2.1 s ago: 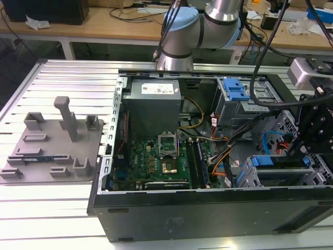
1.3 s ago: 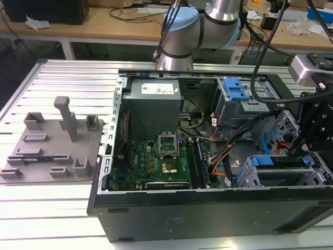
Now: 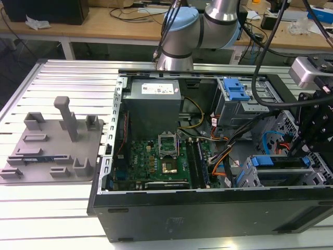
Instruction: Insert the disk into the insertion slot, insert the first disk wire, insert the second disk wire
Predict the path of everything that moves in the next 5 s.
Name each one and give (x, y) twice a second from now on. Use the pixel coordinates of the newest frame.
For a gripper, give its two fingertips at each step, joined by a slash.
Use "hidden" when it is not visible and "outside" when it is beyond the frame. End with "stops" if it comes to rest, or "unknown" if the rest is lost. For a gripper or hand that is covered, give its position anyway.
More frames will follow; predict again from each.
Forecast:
gripper: (297, 150)/(298, 152) (297, 150)/(298, 153) (296, 150)/(298, 153) (296, 151)/(297, 154) (295, 152)/(296, 155) (294, 153)/(296, 156) (293, 150)/(297, 158) (298, 142)/(304, 153) (303, 136)/(310, 147) stops

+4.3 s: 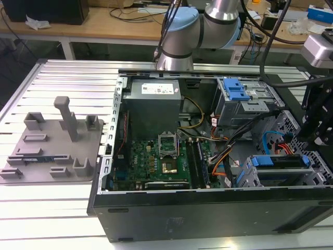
gripper: (303, 136)/(310, 147) (303, 136)/(310, 147) (303, 136)/(310, 147) (302, 134)/(309, 145) (299, 133)/(307, 143) (297, 131)/(306, 139) (295, 130)/(304, 138) (292, 131)/(300, 138) (291, 133)/(299, 140) (289, 134)/(297, 141) (288, 135)/(297, 142)

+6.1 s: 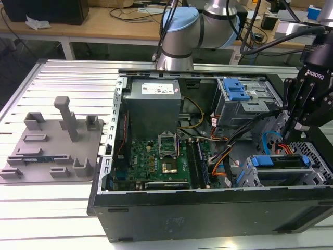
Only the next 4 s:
gripper: (289, 136)/(292, 139) (289, 136)/(292, 139) (290, 137)/(292, 139) (290, 139)/(292, 140) (292, 144)/(293, 146) (287, 142)/(289, 144) (285, 139)/(287, 141) (285, 140)/(287, 142) (287, 143)/(289, 146)

